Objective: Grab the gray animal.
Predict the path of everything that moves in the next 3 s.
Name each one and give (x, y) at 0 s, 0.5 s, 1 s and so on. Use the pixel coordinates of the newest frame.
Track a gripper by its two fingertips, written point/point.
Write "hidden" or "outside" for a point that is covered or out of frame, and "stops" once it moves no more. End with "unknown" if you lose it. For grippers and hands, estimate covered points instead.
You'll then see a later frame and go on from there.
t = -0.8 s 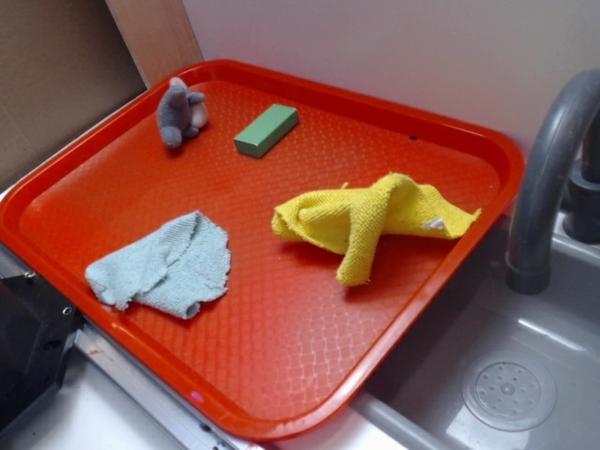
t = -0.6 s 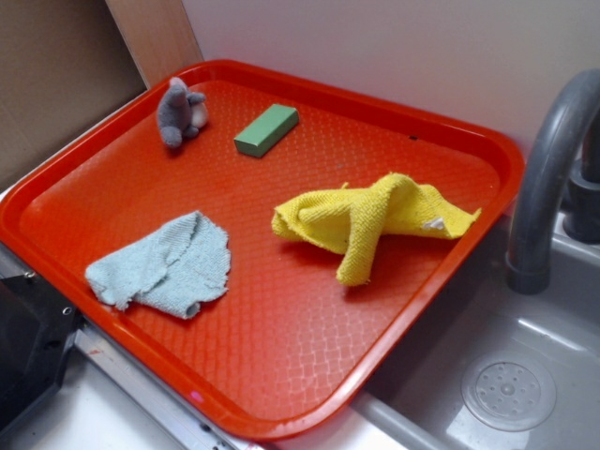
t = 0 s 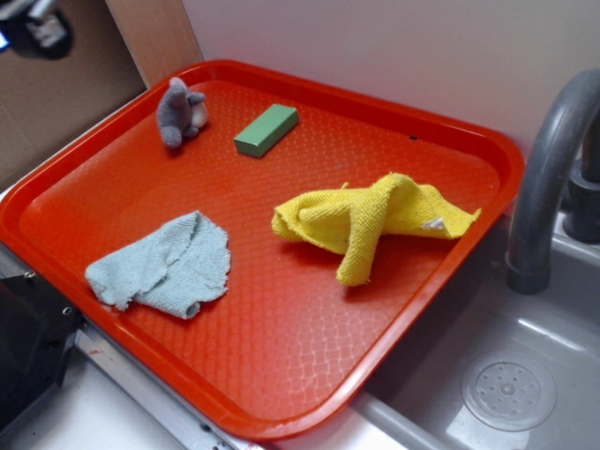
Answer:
gray plush animal: (180, 113) (180, 113) (180, 113) (179, 111) (162, 94) (142, 73) (130, 60)
robot's right gripper: (25, 21)/(77, 21) (87, 41)/(148, 43) (144, 85)/(201, 91) (161, 106)/(216, 115) (170, 101)/(218, 111) (167, 96)/(199, 101) (130, 36)/(161, 36)

